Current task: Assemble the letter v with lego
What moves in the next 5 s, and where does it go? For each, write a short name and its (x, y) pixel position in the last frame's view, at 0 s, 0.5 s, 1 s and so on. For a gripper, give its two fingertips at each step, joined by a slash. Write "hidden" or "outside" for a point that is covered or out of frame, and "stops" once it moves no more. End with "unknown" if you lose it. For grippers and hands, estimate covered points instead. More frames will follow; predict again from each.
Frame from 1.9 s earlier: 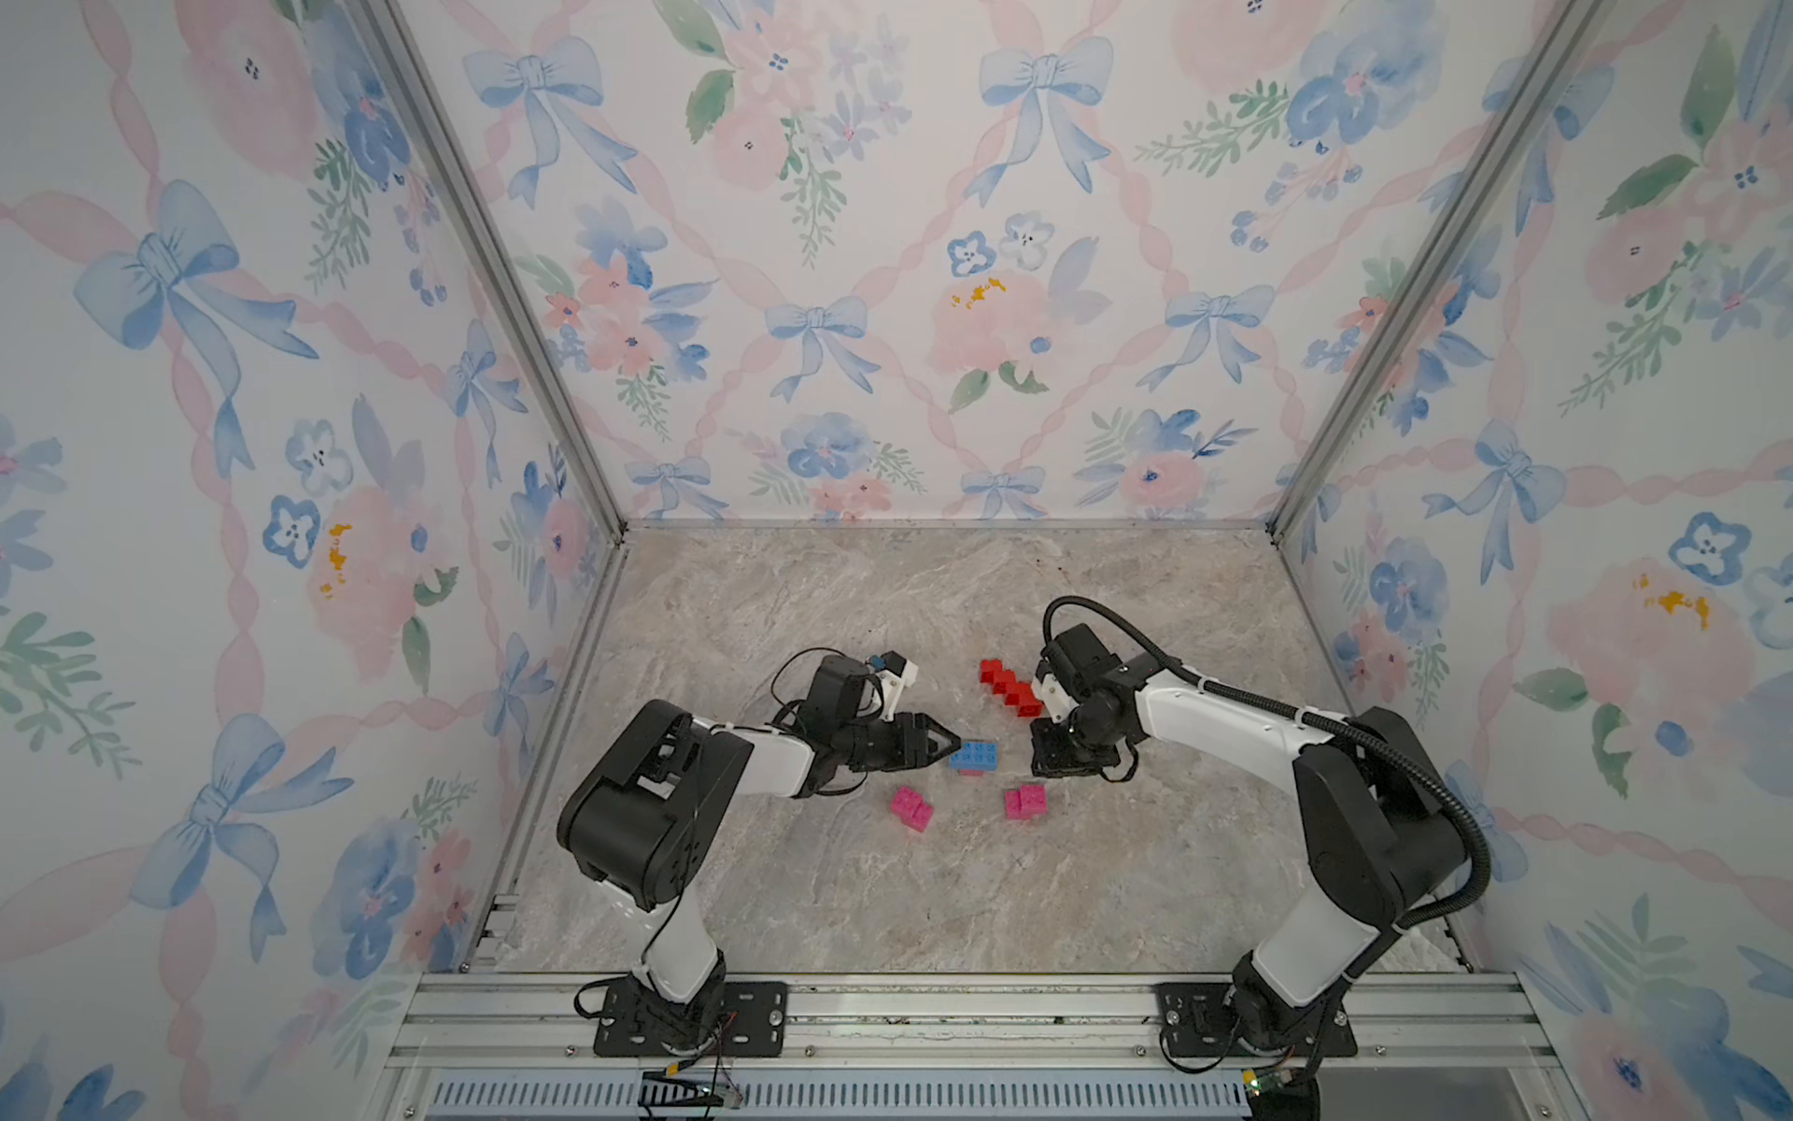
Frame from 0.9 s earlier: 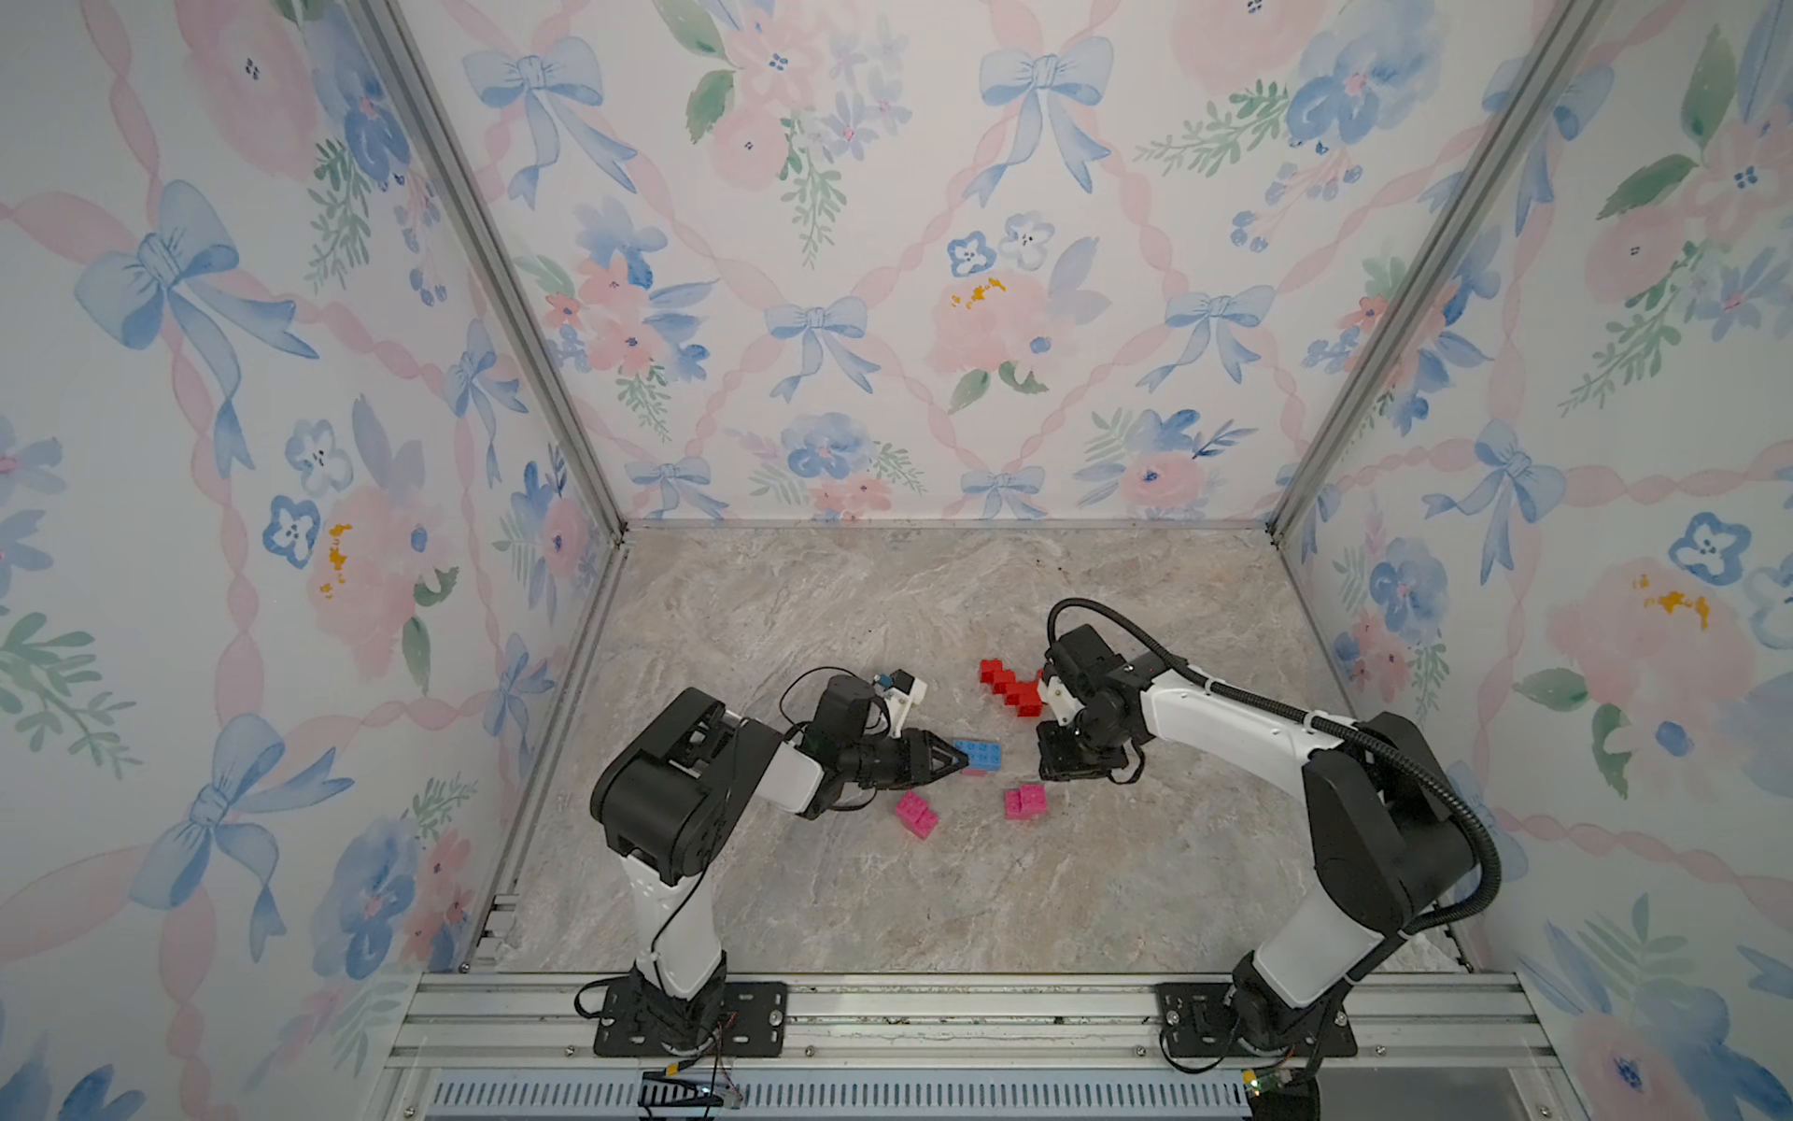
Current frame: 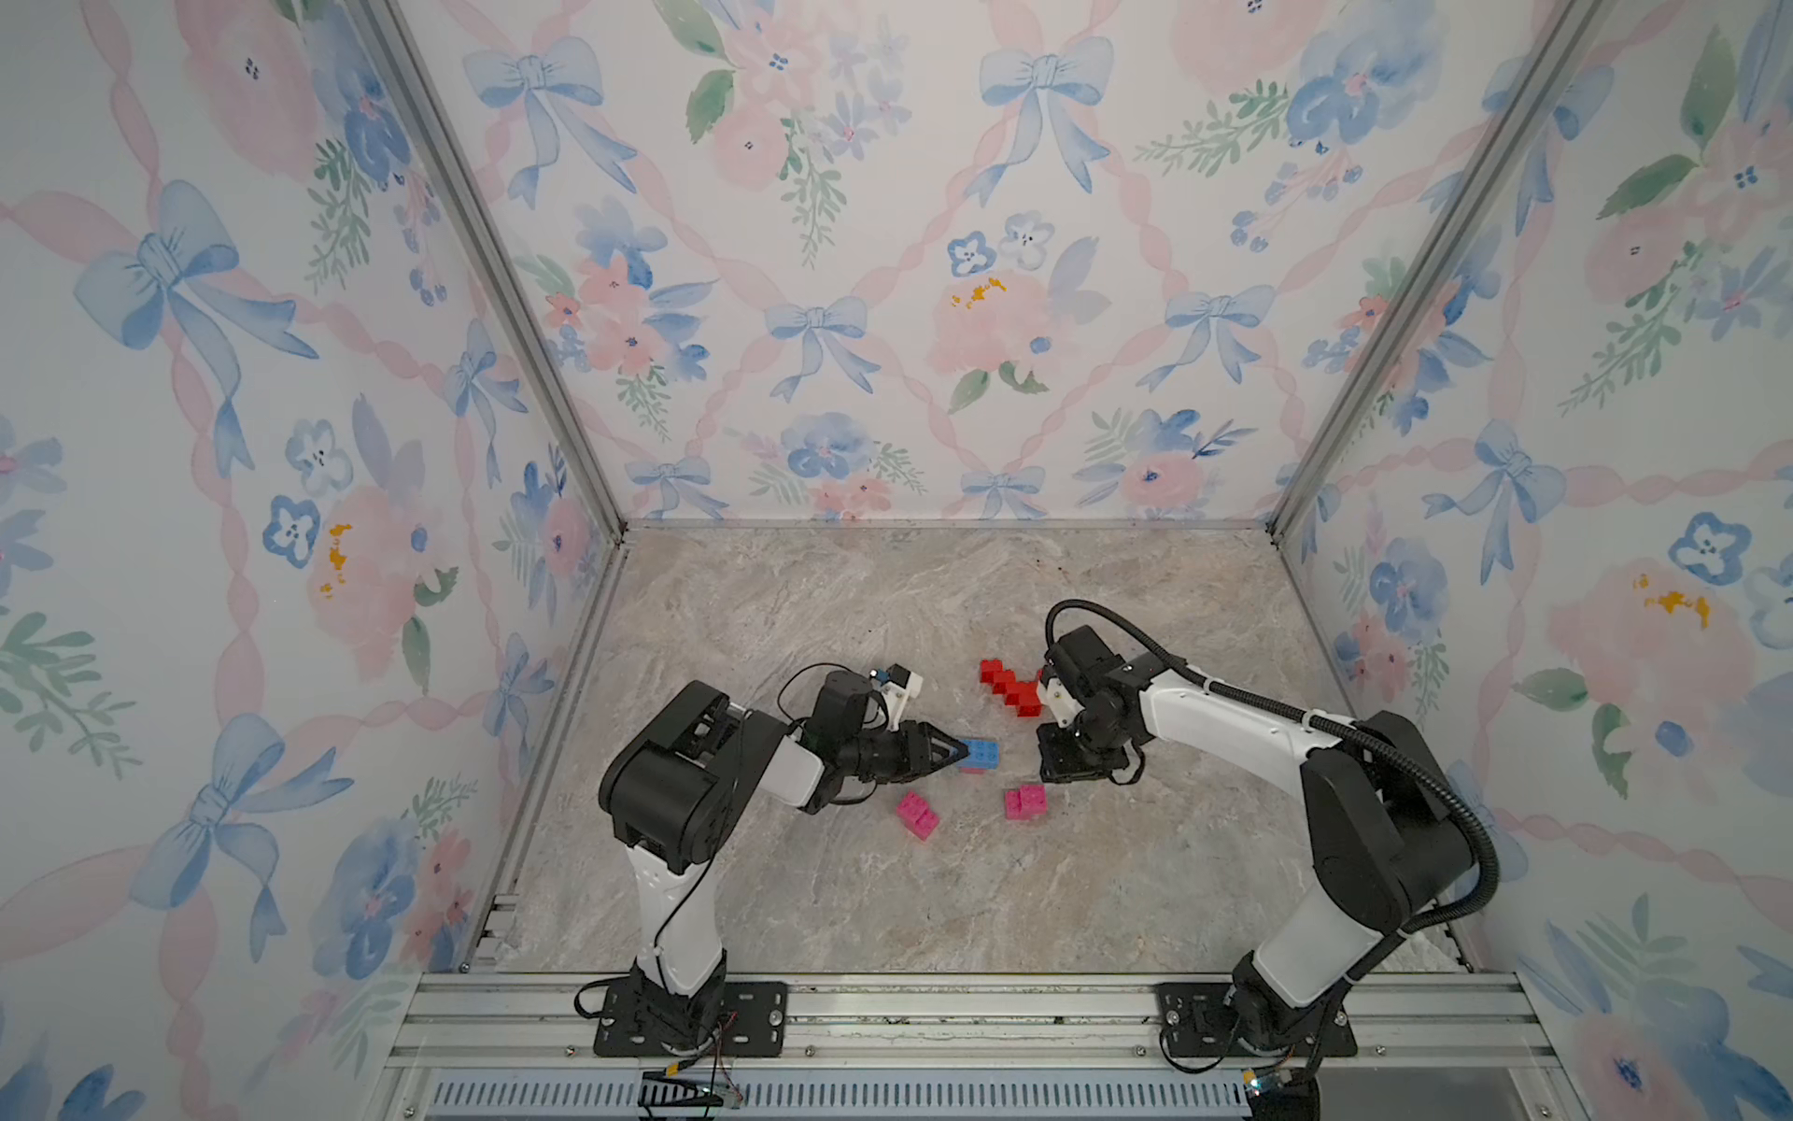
pink lego brick: (1025, 802) (1023, 802) (1020, 802) (1020, 802) (1021, 805) (1025, 816) (1026, 815) (1027, 812) (1032, 790) (1029, 754) (1020, 739)
robot's right gripper: (1044, 777)/(1062, 775) (1040, 786)/(1057, 784) (1043, 784)/(1060, 782) (1041, 764)/(1058, 761) (1022, 776)/(1038, 772) (1043, 795)/(1066, 790) (1015, 818)/(1048, 792) (1015, 829)/(1036, 812) (1023, 808)/(1039, 794) (1032, 747)/(1039, 727) (1020, 754)/(1022, 733)

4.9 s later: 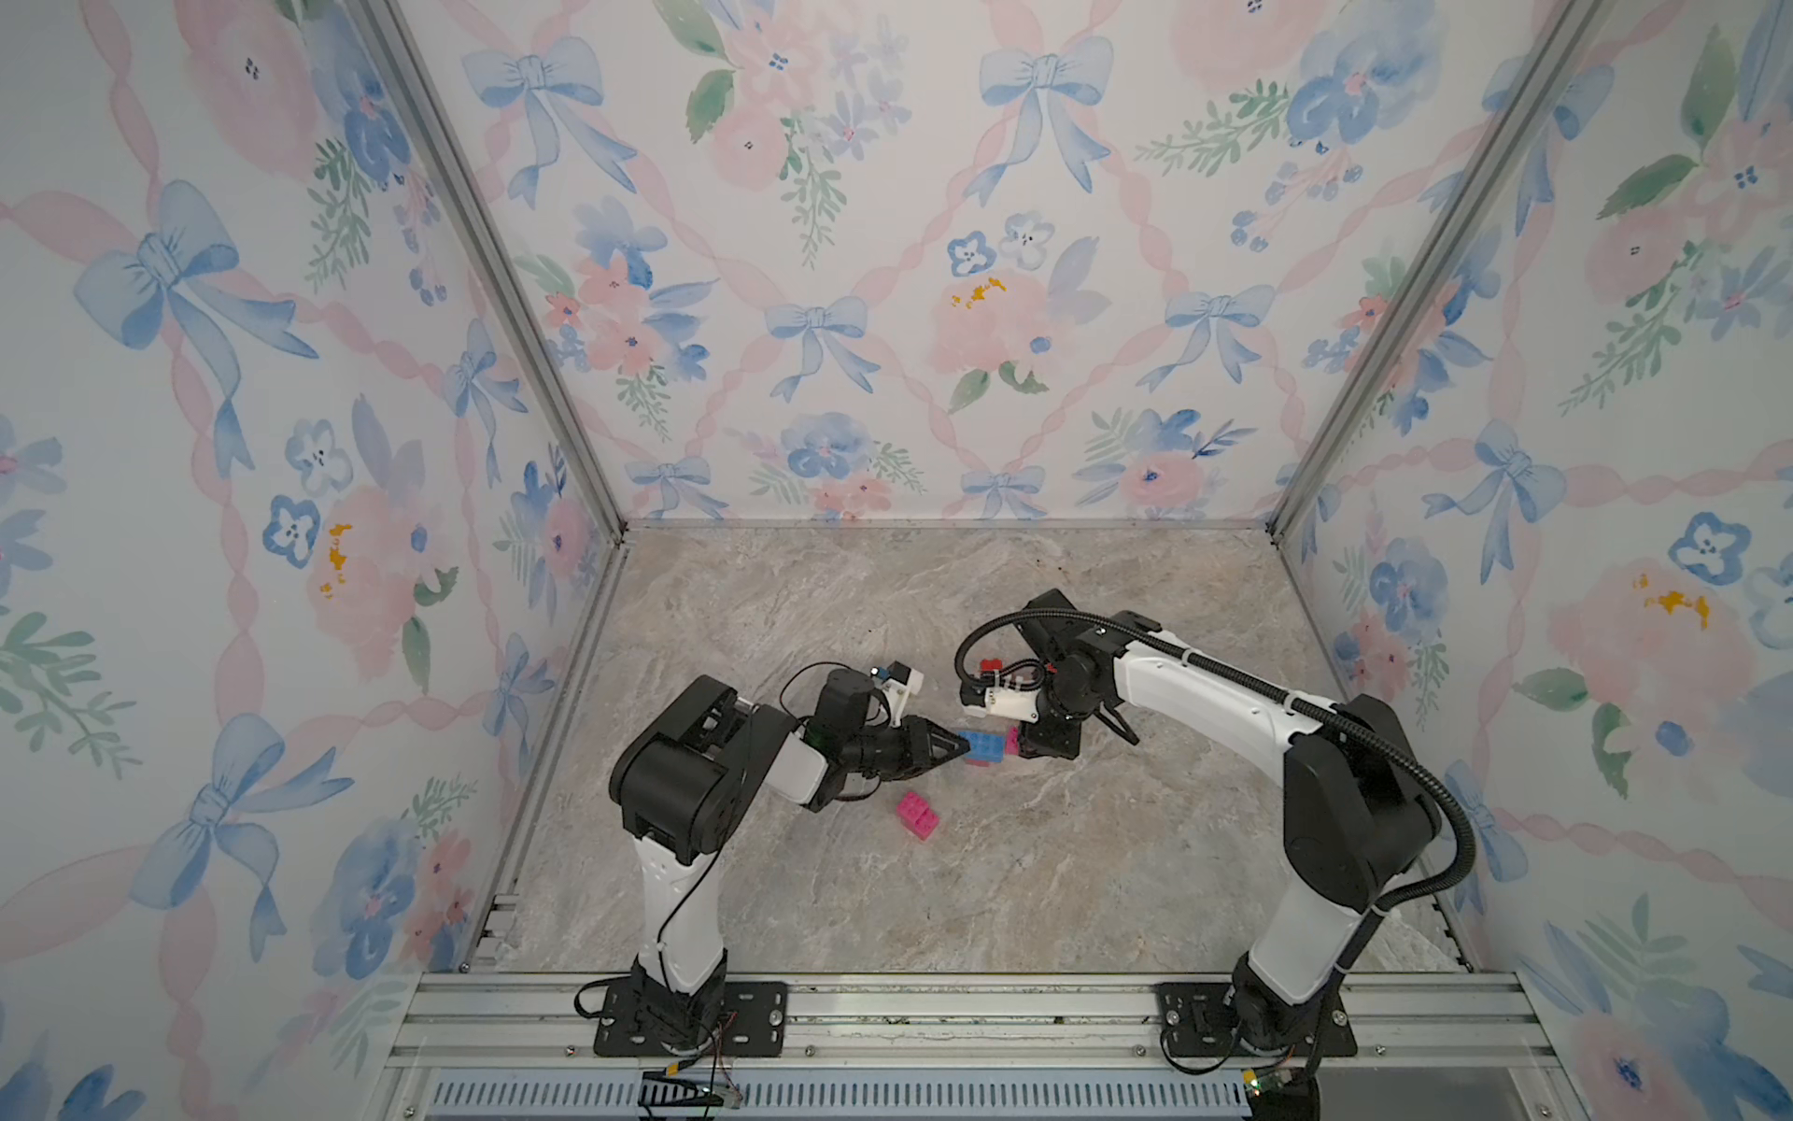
robot's right gripper: (1023, 754)/(1025, 733) (1010, 748)/(1011, 727) (1014, 758)/(1014, 737) (1014, 754)/(1014, 733) (1010, 755)/(1011, 735) (1012, 755)/(1014, 735) (1012, 756)/(1014, 736) (1010, 757)/(1012, 737) (1010, 758)/(1012, 738) (1003, 765)/(1009, 725) (990, 705)/(1045, 667)

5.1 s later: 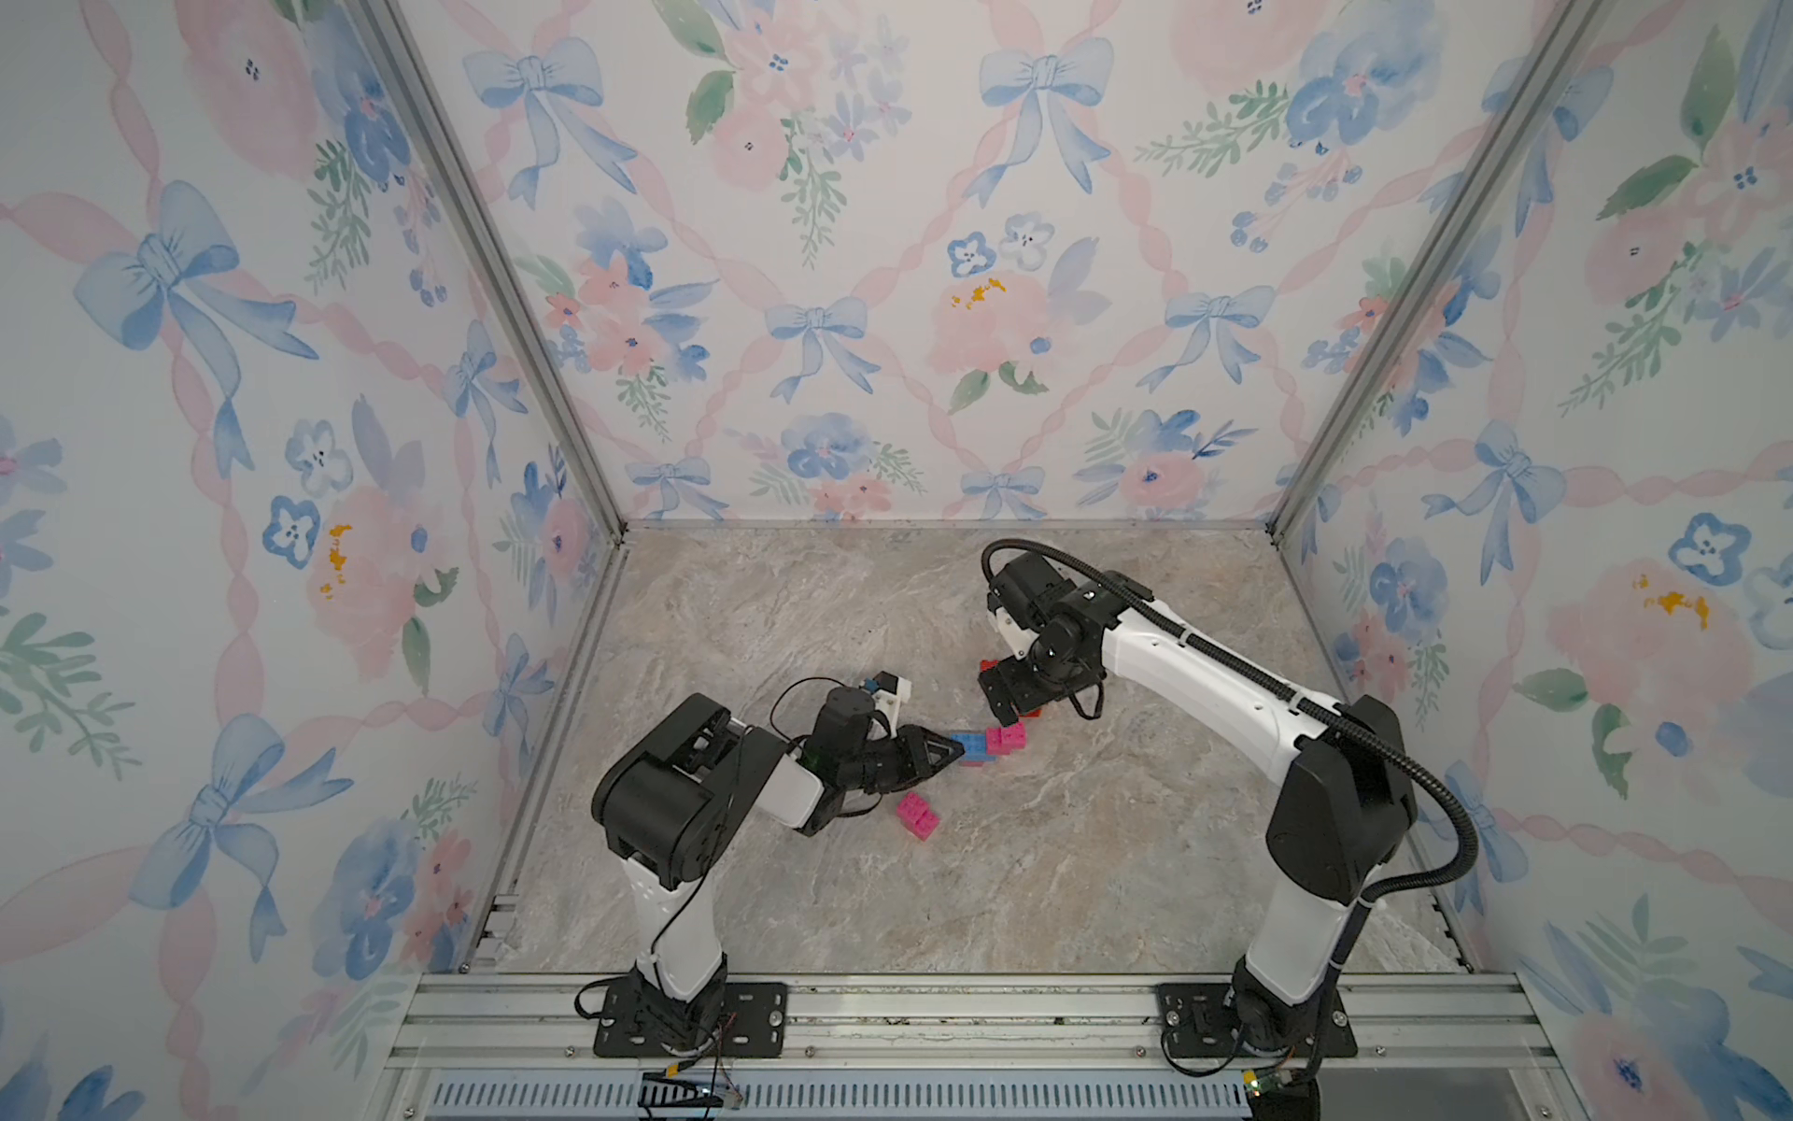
robot's left gripper: (951, 758)/(960, 753) (951, 757)/(960, 752) (951, 757)/(960, 752) (951, 757)/(960, 752) (950, 757)/(961, 751) (947, 760)/(962, 752) (943, 759)/(959, 751) (930, 754)/(953, 741) (928, 759)/(942, 757) (921, 791)/(923, 791) (865, 780)/(905, 780)
robot's right gripper: (995, 710)/(1056, 681) (991, 725)/(1056, 707) (991, 738)/(1056, 720) (999, 730)/(1064, 720) (979, 719)/(1032, 733) (975, 728)/(1013, 739) stops

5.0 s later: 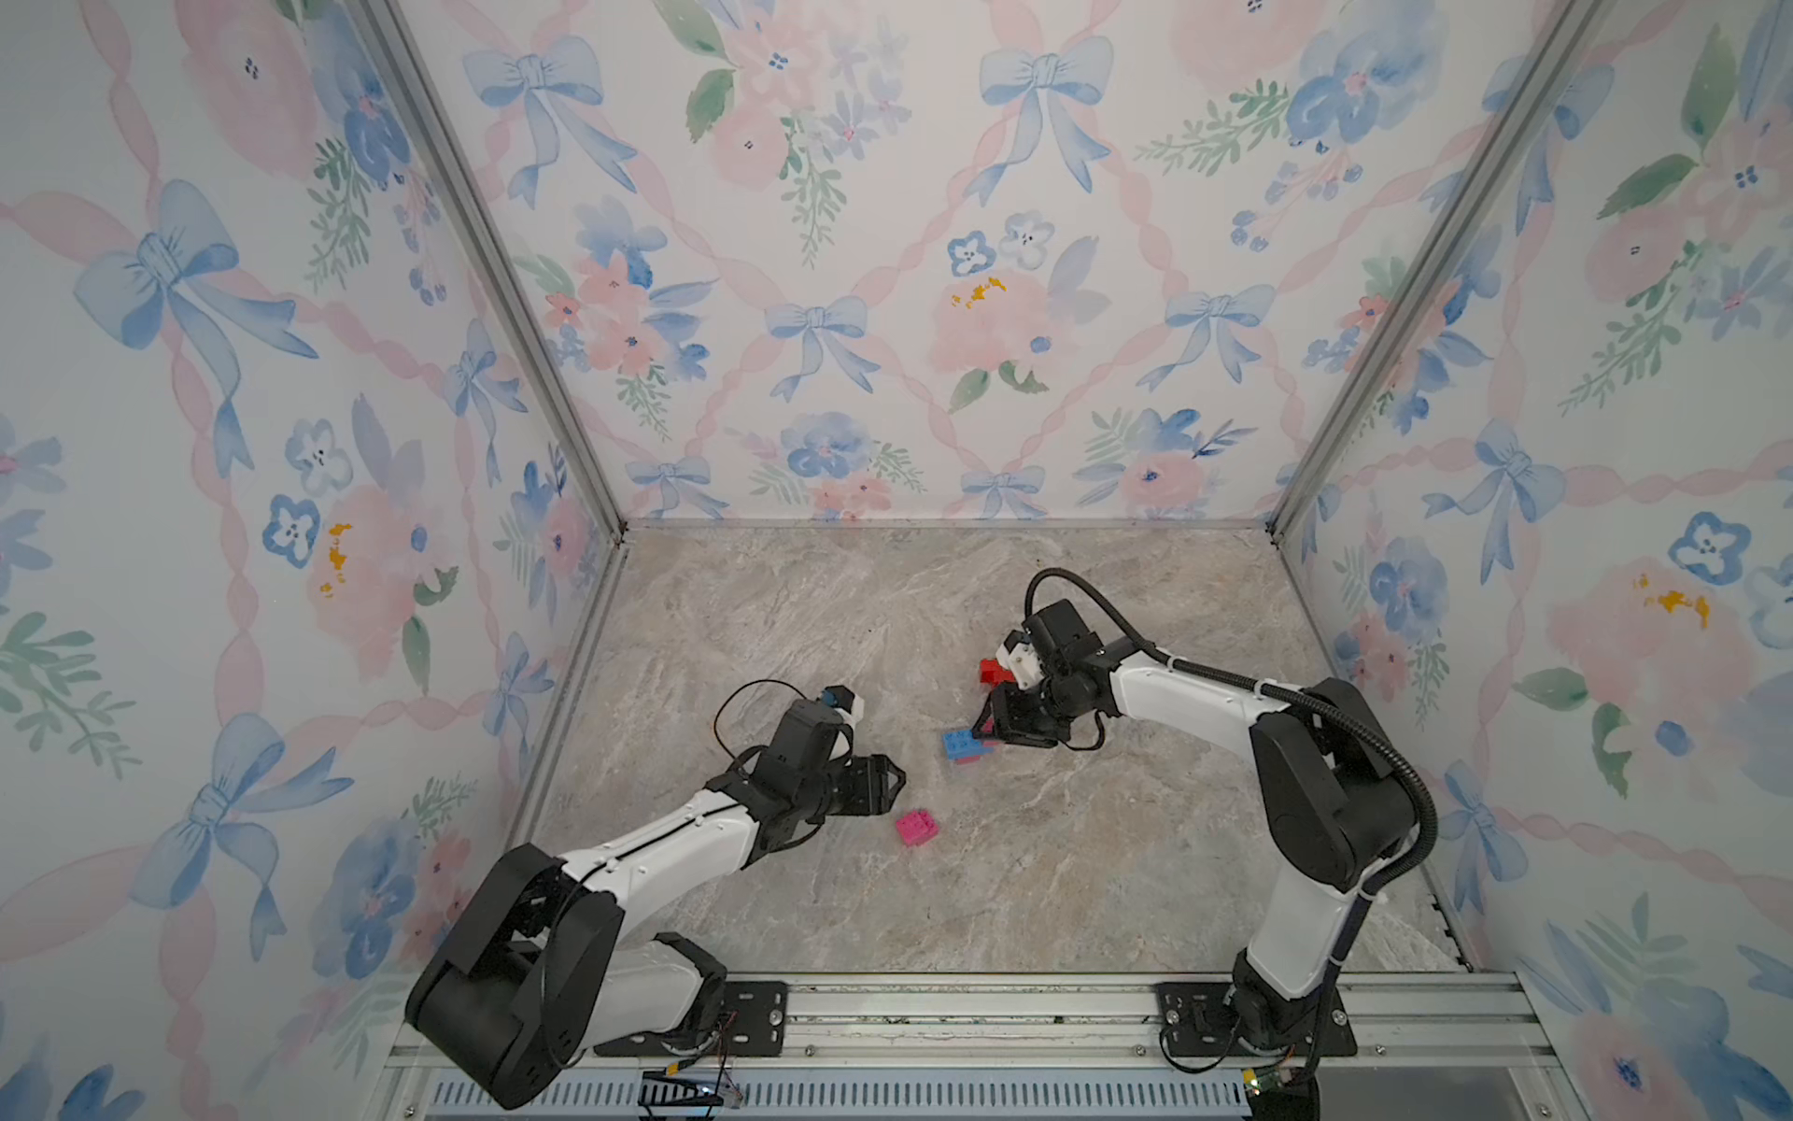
pink lego brick: (913, 827) hidden hidden hidden hidden hidden hidden (930, 734) (924, 723) (928, 739) (934, 737)
robot's left gripper: (865, 780)/(905, 780) (876, 787)/(939, 809) (895, 814)/(932, 833) (898, 817)/(937, 837) (902, 823)/(932, 839) (904, 824)/(930, 838) (910, 814)/(932, 825) (919, 731)/(937, 747) (915, 716)/(927, 738) (917, 731)/(924, 754) (927, 732)/(932, 754)

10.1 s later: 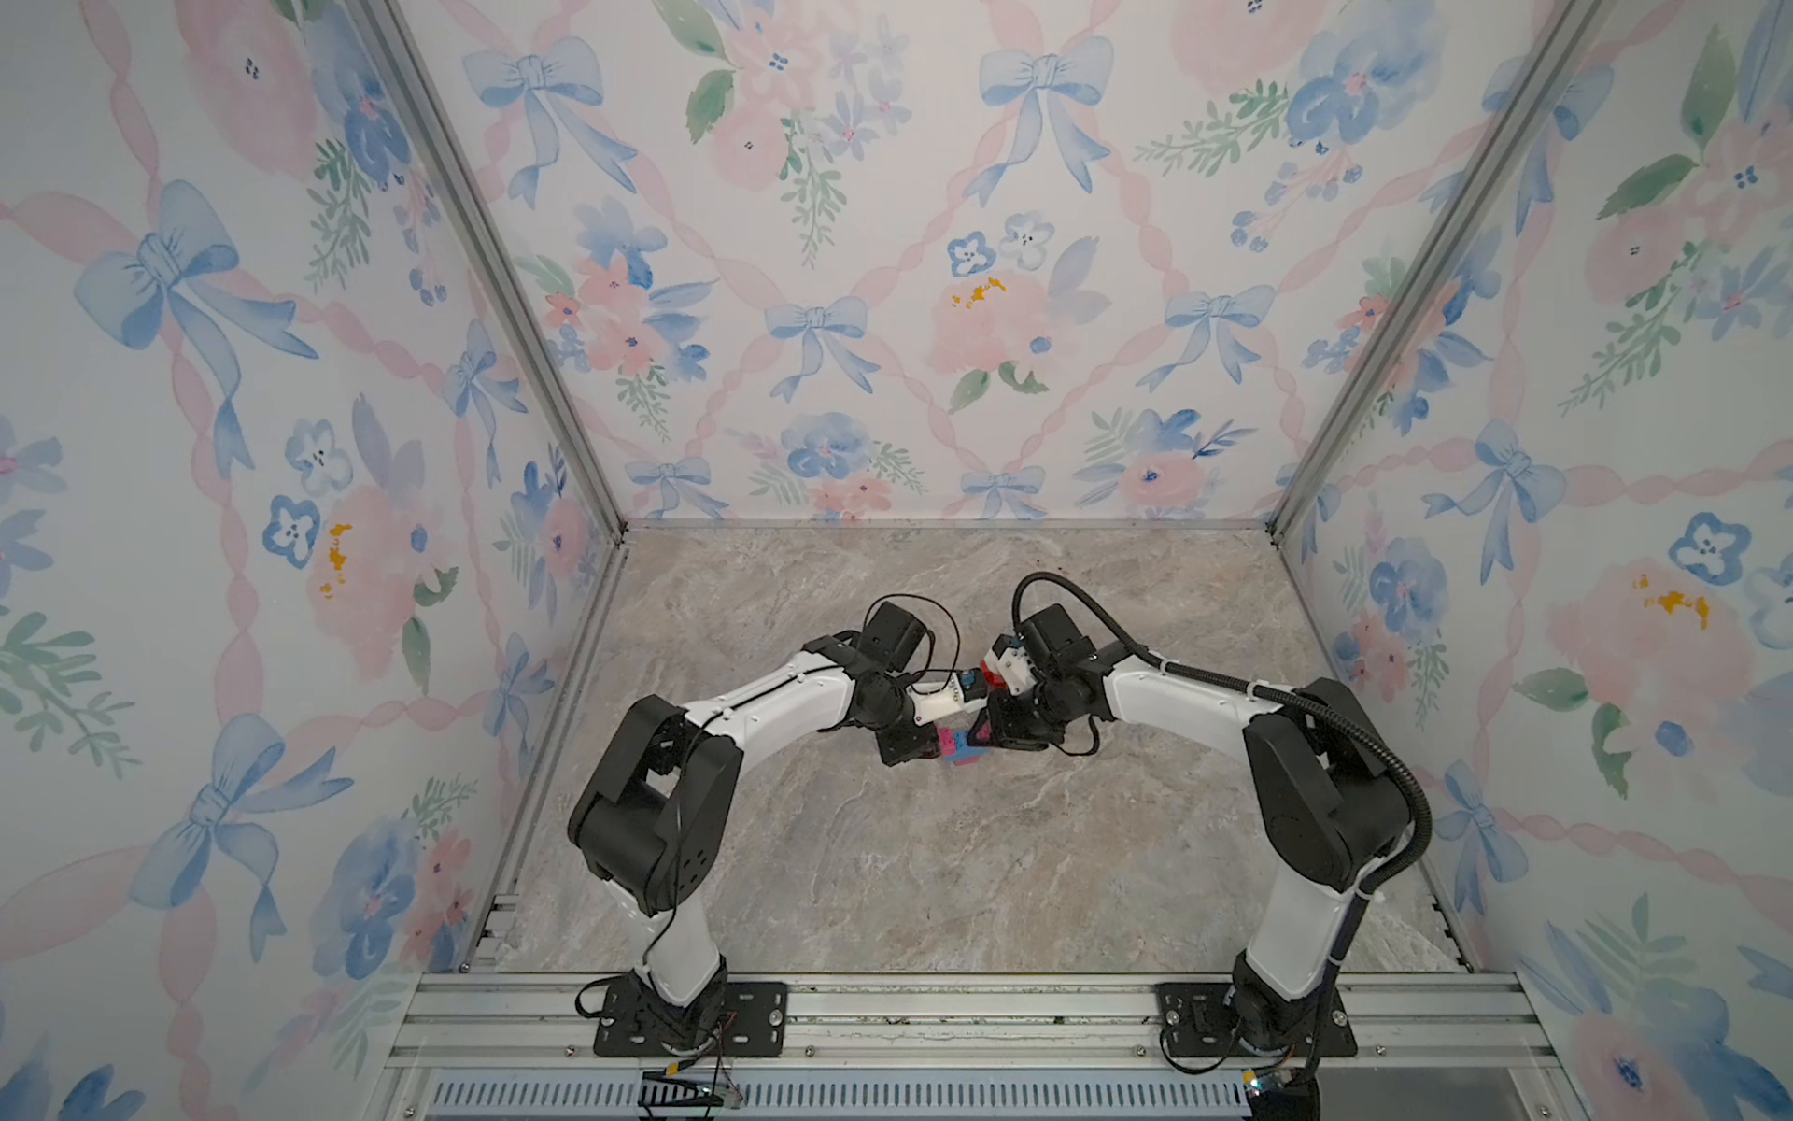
robot's left gripper: (930, 733)/(937, 754) (929, 734)/(935, 755) (930, 736)/(937, 757) (927, 728)/(941, 771) (931, 682)/(952, 747) (857, 615)/(918, 658) (780, 616)/(850, 630) stops
robot's right gripper: (970, 742)/(989, 744) (969, 742)/(988, 744) (970, 742)/(988, 744) (969, 742)/(989, 744) (970, 745)/(1014, 749) (1000, 732)/(1029, 677) (970, 746)/(968, 706) (964, 762)/(960, 732) (961, 756)/(958, 738) (959, 782)/(956, 766) (956, 769)/(952, 739)

